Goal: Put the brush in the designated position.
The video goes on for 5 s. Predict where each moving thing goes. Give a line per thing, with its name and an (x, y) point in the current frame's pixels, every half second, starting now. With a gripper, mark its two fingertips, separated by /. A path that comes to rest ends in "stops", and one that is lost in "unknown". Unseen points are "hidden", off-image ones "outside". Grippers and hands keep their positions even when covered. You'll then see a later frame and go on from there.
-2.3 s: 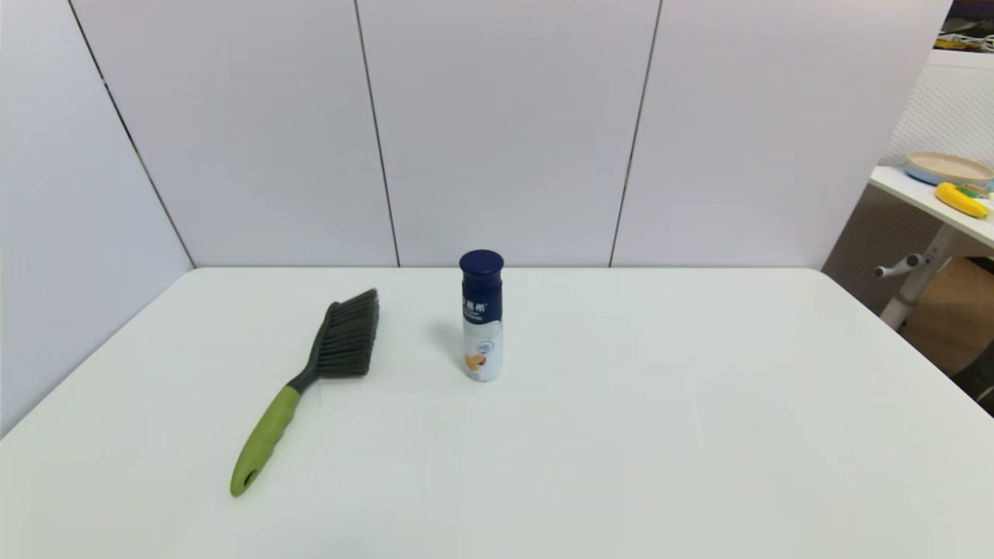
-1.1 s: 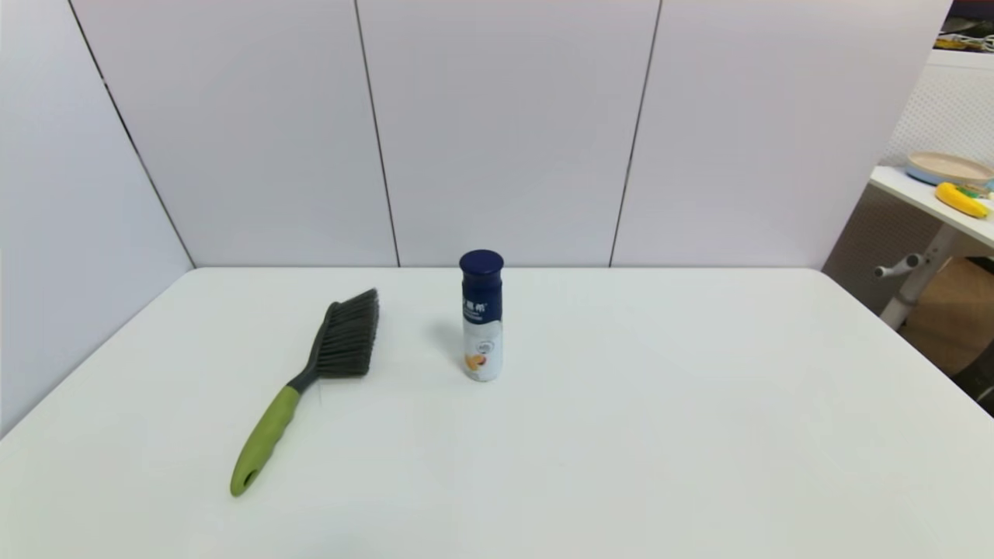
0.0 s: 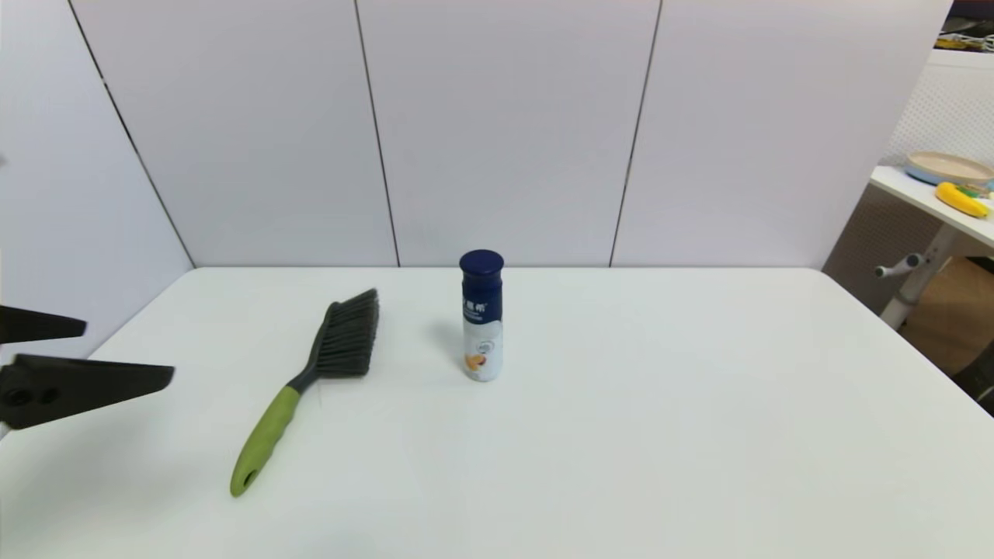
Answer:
robot's left gripper: (99, 318)/(186, 366) (229, 353)/(300, 386) (233, 366)/(303, 389) (238, 392)/(307, 409) (248, 388)/(314, 405) (250, 393)/(315, 410) (257, 394)/(321, 410) (256, 394)/(320, 410) (256, 390)/(319, 408) (263, 392)/(311, 405) (281, 397)/(292, 400)

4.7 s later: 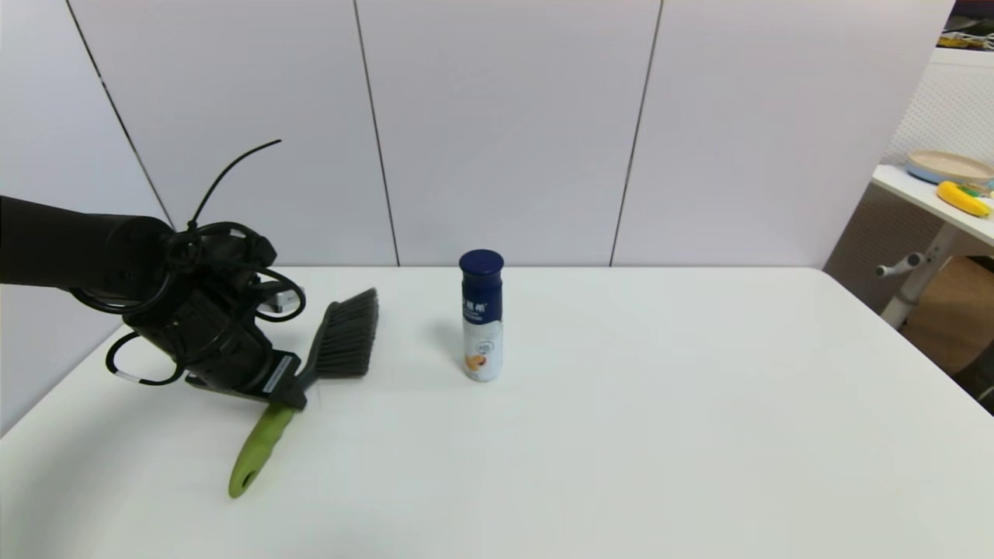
green-handled brush: (306, 382) (301, 381) (296, 378) (275, 347) (264, 304) (291, 272) (333, 273) (377, 288) (414, 280) (450, 282) (464, 284)
robot's left gripper: (269, 394)/(304, 404) (280, 398)/(292, 401) (278, 392)/(289, 396) (253, 355)/(265, 359) (238, 311)/(251, 316) (264, 263)/(273, 272) (324, 260)/(325, 273) (359, 269)/(358, 281) (387, 259)/(387, 270) (426, 264)/(426, 274) (441, 271)/(440, 281)

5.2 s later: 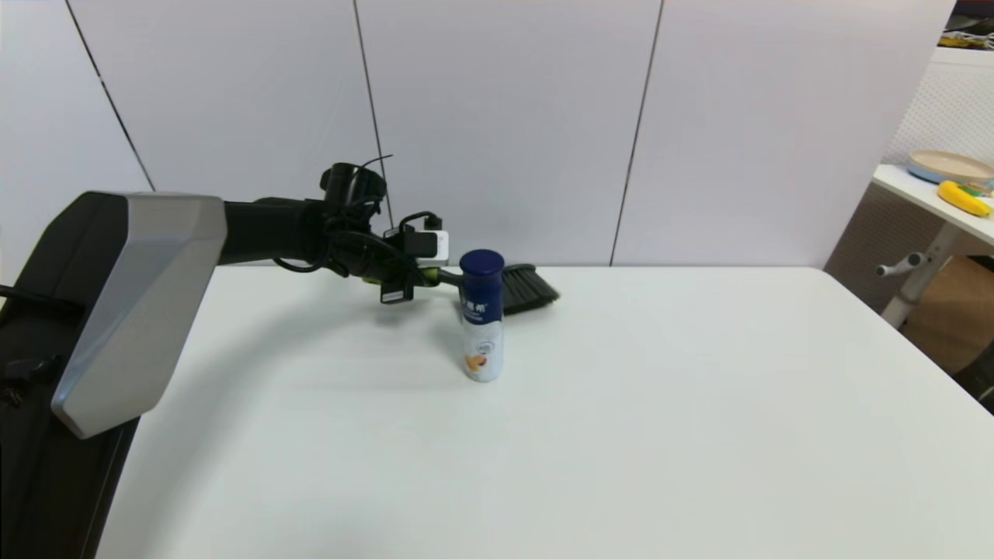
green-handled brush: (467, 284) (475, 293) (477, 300) (477, 304) (478, 307) stops
robot's left gripper: (442, 271)/(441, 281) (449, 283)/(449, 293) (450, 292)/(450, 301) (450, 288)/(450, 312) (445, 273)/(445, 314) (399, 215)/(399, 275) (308, 84)/(336, 174) (84, 50)/(172, 146) outside/(83, 358) outside outside

